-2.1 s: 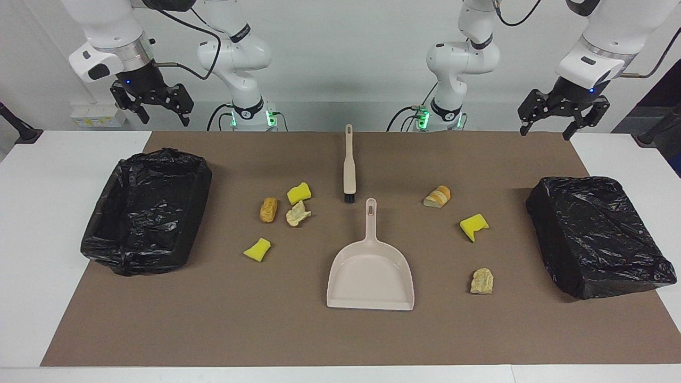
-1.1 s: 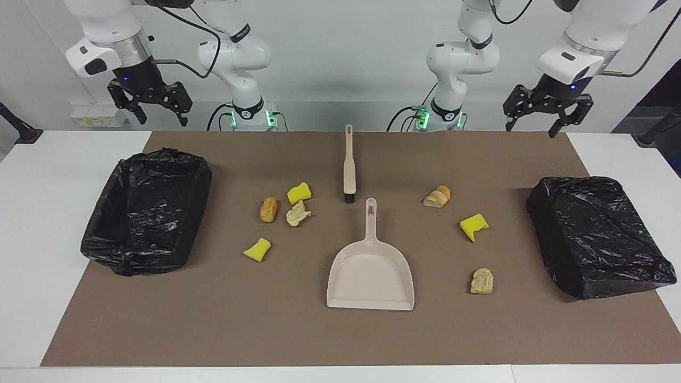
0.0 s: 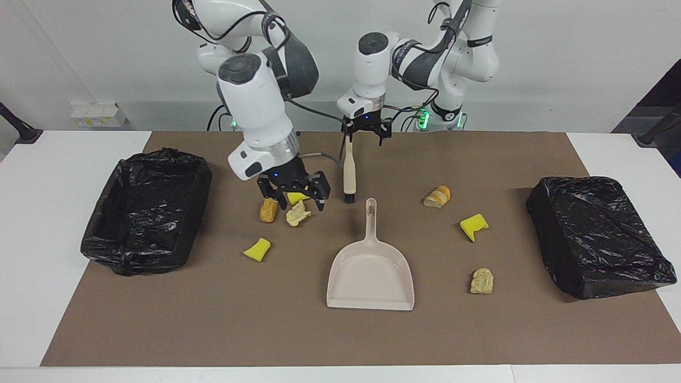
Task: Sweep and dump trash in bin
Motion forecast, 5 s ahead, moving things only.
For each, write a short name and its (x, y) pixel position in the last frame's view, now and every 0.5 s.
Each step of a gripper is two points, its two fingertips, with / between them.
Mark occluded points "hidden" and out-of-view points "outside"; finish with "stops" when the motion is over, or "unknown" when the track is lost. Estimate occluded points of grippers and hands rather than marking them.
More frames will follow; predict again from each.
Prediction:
beige dustpan: (370, 266) (370, 266) (370, 266) (370, 266) (367, 267) (353, 272) (324, 271) (290, 265) (295, 265) (319, 268) (354, 275)
beige hand brush: (349, 166) (349, 166) hidden hidden hidden (349, 166) (351, 168) (355, 171) (401, 197) (468, 237) (521, 272)
robot's left gripper: (351, 141)/(378, 144) (335, 140)/(359, 143) (336, 148)/(354, 151) (347, 153)/(351, 153) (340, 152)/(359, 154) (338, 152)/(363, 154) (344, 153)/(358, 155) (356, 154)/(362, 155) (413, 181)/(421, 182) (499, 218)/(508, 221) (536, 253)/(545, 258)
robot's right gripper: (284, 207)/(317, 209) (334, 216)/(366, 218) (349, 222)/(379, 223) (347, 222)/(375, 223) (355, 224)/(365, 225) (334, 225)/(344, 224) (286, 219)/(297, 214) (245, 229)/(254, 221) (253, 233)/(260, 224) (289, 240)/(296, 232) (305, 247)/(312, 238)

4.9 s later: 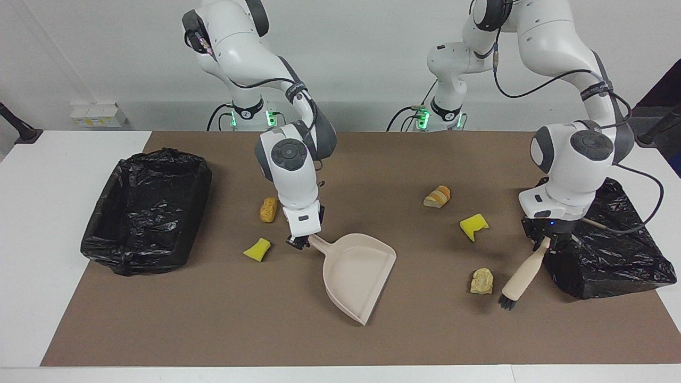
beige dustpan: (354, 274) (353, 276) (353, 276) (353, 276) (352, 274) (362, 232) (367, 228) (371, 230) (370, 231) (365, 231) (349, 231)
beige hand brush: (526, 273) (506, 267) (489, 243) (476, 220) (482, 209) (462, 188) (445, 191) (412, 194) (399, 201) (410, 206) (453, 222)
striped bread roll piece: (437, 197) (437, 197) (437, 197) (437, 197) (437, 197) (437, 197) (425, 200) (407, 198) hidden hidden (384, 245)
yellow and green sponge piece: (473, 226) (473, 226) (467, 222) (457, 216) (456, 216) (456, 216) (437, 219) (407, 231) (389, 243) (381, 245) (363, 244)
pale flat bread piece: (482, 281) (475, 269) (459, 252) (446, 236) (445, 235) (445, 235) (435, 240) stops
robot's left gripper: (537, 249)/(546, 253) (521, 247)/(529, 253) (495, 212)/(502, 216) (480, 194)/(488, 196) (470, 172)/(478, 171) (447, 172)/(453, 169) (430, 176)/(437, 174) (398, 173)/(405, 172) (389, 181)/(397, 181) (425, 198)/(433, 197) (457, 210)/(464, 209)
robot's right gripper: (305, 246)/(311, 238) (301, 252)/(316, 232) (300, 254)/(315, 233) (303, 249)/(309, 241) (302, 237)/(305, 227) (318, 225)/(319, 216) (325, 224)/(327, 215) (329, 222)/(331, 214) (327, 223)/(329, 215) (305, 225)/(307, 216) (310, 222)/(312, 213)

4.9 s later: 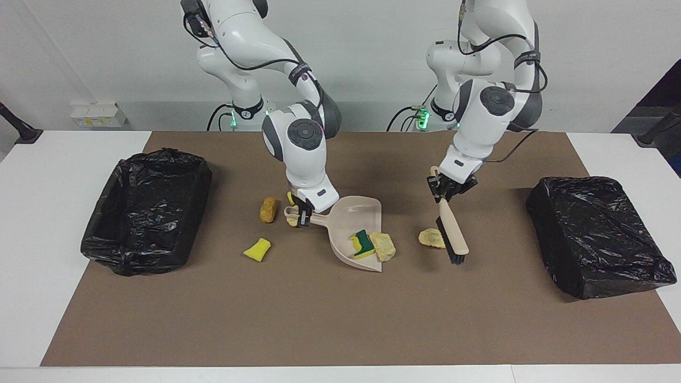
beige dustpan: (348, 231) (353, 231) (361, 230) (365, 231) (347, 230) (299, 225) (208, 207) (126, 187) (115, 188) (114, 176) (110, 164)
beige hand brush: (450, 220) (466, 229) (424, 224) (400, 217) (405, 205) (405, 195) (381, 171) (361, 153) stops
striped bread roll piece: (383, 246) (388, 244) (381, 237) (375, 233) (356, 233) (305, 227) (217, 211) (138, 193) (151, 204) (176, 212) (178, 214)
yellow and green sponge piece: (362, 245) (366, 244) (363, 242) (361, 243) (340, 244) (286, 241) (197, 225) (117, 203) (125, 206) (158, 212) (161, 213)
pale flat bread piece: (432, 238) (432, 238) (400, 225) (379, 217) (360, 215) (311, 207) (225, 191) (148, 175) (170, 187) (173, 175) (175, 174)
robot's left gripper: (455, 207)/(462, 207) (443, 213)/(451, 214) (406, 203)/(414, 204) (394, 193)/(402, 193) (403, 178)/(411, 178) (407, 175)/(415, 174) (369, 151)/(376, 150) (351, 135)/(357, 135) (352, 137)/(361, 136) (357, 144)/(382, 142) (408, 152)/(438, 153)
robot's right gripper: (308, 223)/(310, 214) (320, 218)/(323, 209) (324, 216)/(327, 208) (324, 216)/(327, 208) (312, 220)/(316, 211) (260, 214)/(265, 205) (154, 194)/(161, 184) (58, 172)/(64, 162) (51, 173)/(55, 163) (52, 158)/(57, 147) (55, 120)/(62, 110)

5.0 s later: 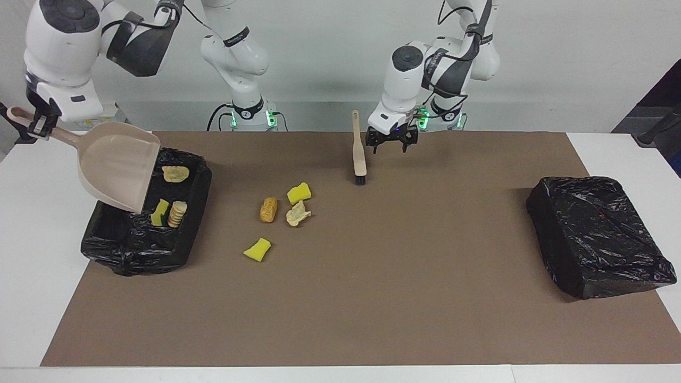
beige dustpan: (110, 163) (211, 200) (294, 253) (351, 254) (374, 256) stops
robot's left gripper: (413, 151)/(444, 153) (477, 143)/(514, 145) (486, 143)/(525, 146) (487, 143)/(526, 146) (490, 143)/(529, 146) (495, 146)/(533, 149) (495, 145)/(534, 148) (495, 145)/(534, 148) (482, 141)/(521, 145) (406, 165)/(440, 171) (358, 185)/(387, 189)
robot's right gripper: (59, 119)/(67, 110) (153, 151)/(166, 145) (263, 200)/(275, 197) (343, 205)/(353, 204) (364, 211)/(374, 210) (357, 212)/(381, 211) (348, 162)/(378, 161) (344, 128)/(370, 127) (342, 127)/(368, 126) (345, 128)/(368, 126) (352, 130)/(360, 129)

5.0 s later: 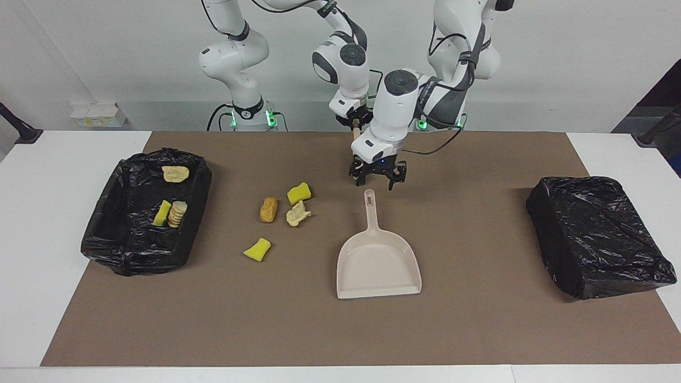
beige dustpan: (378, 256) (378, 256) (373, 257) (370, 261) (382, 259) (386, 242) (377, 222) (373, 212) (372, 209) (372, 205) (380, 206)
beige hand brush: (359, 150) (354, 149) (336, 144) (308, 145) (263, 173) (243, 191) (273, 186) (296, 180) (307, 176) (327, 170) (313, 169)
golden brown nugget: (268, 210) (268, 210) (268, 210) (268, 210) (268, 210) (268, 210) (291, 201) (311, 197) (322, 196) (344, 196) (361, 197)
yellow sponge piece: (299, 193) (299, 193) (299, 193) (299, 193) (299, 193) (299, 193) (310, 189) (324, 184) (332, 181) (341, 177) (331, 180)
pale ragged bread piece: (298, 214) (298, 214) (298, 214) (298, 214) (298, 214) (298, 214) (305, 215) (313, 217) (316, 218) (320, 220) (322, 221)
robot's left gripper: (359, 185)/(388, 188) (354, 198)/(382, 202) (362, 205)/(384, 208) (374, 211)/(384, 213) (417, 211)/(426, 217) (434, 208)/(438, 216) (423, 198)/(425, 206) (419, 193)/(422, 201) (417, 190)/(419, 198) (418, 190)/(420, 198) (423, 191)/(425, 200)
robot's right gripper: (351, 130)/(361, 129) (353, 131)/(359, 130) (337, 118)/(344, 118) (300, 121)/(307, 122) (243, 152)/(251, 152) (229, 163)/(237, 162) (272, 156)/(279, 155) (298, 151)/(305, 150) (317, 149)/(324, 147) (340, 142)/(346, 140) (302, 135)/(310, 134)

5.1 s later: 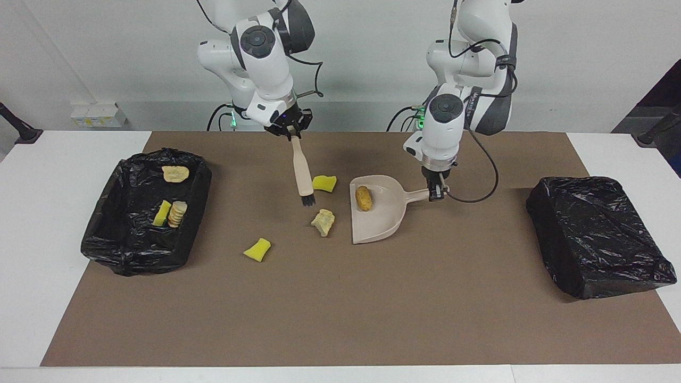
beige dustpan: (383, 207) (403, 188) (402, 184) (393, 187) (392, 189) (390, 188) (390, 186) (390, 186) (391, 197) (392, 204) (393, 210)
beige hand brush: (302, 169) (282, 198) (312, 204) (347, 186) (356, 174) (309, 160) (314, 168) (339, 170) (358, 171) (333, 169) (313, 168)
golden brown nugget: (364, 198) (384, 180) (385, 178) (376, 181) (376, 182) (375, 181) (373, 179) (373, 179) (391, 190) (392, 196) (394, 201)
yellow sponge piece: (325, 183) (325, 183) (325, 183) (331, 180) (335, 179) (335, 179) (335, 179) (354, 182) (376, 193) (376, 199) (377, 204)
pale ragged bread piece: (322, 221) (322, 221) (333, 218) (370, 207) (394, 199) (392, 198) (390, 196) (390, 196) (391, 207) (393, 214) (395, 219)
robot's left gripper: (429, 192)/(431, 201) (450, 167)/(453, 176) (444, 154)/(449, 161) (434, 164)/(438, 171) (434, 166)/(438, 173) (434, 167)/(437, 174) (434, 167)/(437, 175) (433, 169)/(436, 176) (436, 177)/(440, 185) (440, 189)/(444, 197) (454, 203)/(458, 212)
robot's right gripper: (292, 139)/(299, 137) (267, 169)/(274, 167) (299, 176)/(306, 175) (339, 155)/(345, 153) (336, 141)/(343, 139) (300, 131)/(307, 131) (324, 142)/(331, 141) (352, 143)/(358, 142) (363, 137)/(369, 135) (302, 143)/(310, 141) (219, 188)/(228, 186)

